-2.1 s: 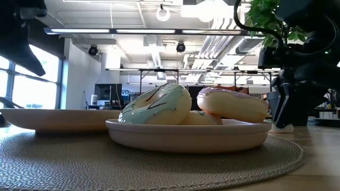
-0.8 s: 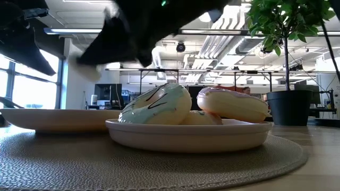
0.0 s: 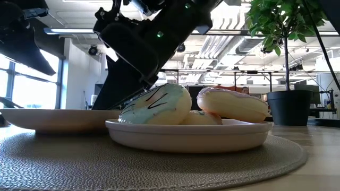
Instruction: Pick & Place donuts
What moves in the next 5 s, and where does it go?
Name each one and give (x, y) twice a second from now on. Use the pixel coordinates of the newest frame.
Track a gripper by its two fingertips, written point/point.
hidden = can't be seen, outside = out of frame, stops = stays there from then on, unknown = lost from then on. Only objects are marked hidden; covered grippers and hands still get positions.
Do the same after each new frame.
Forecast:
small tan donut: hidden hidden hidden hidden hidden hidden (124, 15) (86, 62) hidden hidden hidden
robot's left gripper: (55, 72)/(56, 72) (56, 72)/(57, 71) (56, 72)/(57, 71) (57, 71)/(58, 70) (58, 71)/(59, 70) (58, 70)/(59, 69) (62, 67)/(63, 66) (68, 60)/(70, 58) (67, 61)/(69, 59) (70, 38)/(72, 35) outside
robot's right gripper: (95, 112)/(99, 111) (125, 55)/(127, 58) (273, 41)/(263, 49) outside outside outside outside (76, 53)/(76, 53) (59, 98)/(62, 98) (94, 52)/(98, 52) (202, 7)/(201, 9)

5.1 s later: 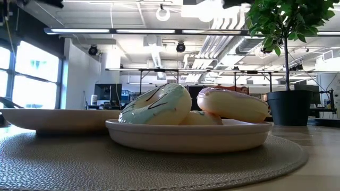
robot's left gripper: (65, 2)/outside (63, 33)/(58, 25) (68, 28)/(63, 21) (73, 37)/(66, 30) (84, 41)/(77, 36) (88, 47)/(83, 42) stops
robot's right gripper: (220, 6)/(219, 10) (274, 5)/(267, 13) (290, 10)/(281, 16) (291, 20)/(283, 25) (284, 34)/(277, 38) (277, 43)/(271, 46) (274, 44)/(269, 47) stops

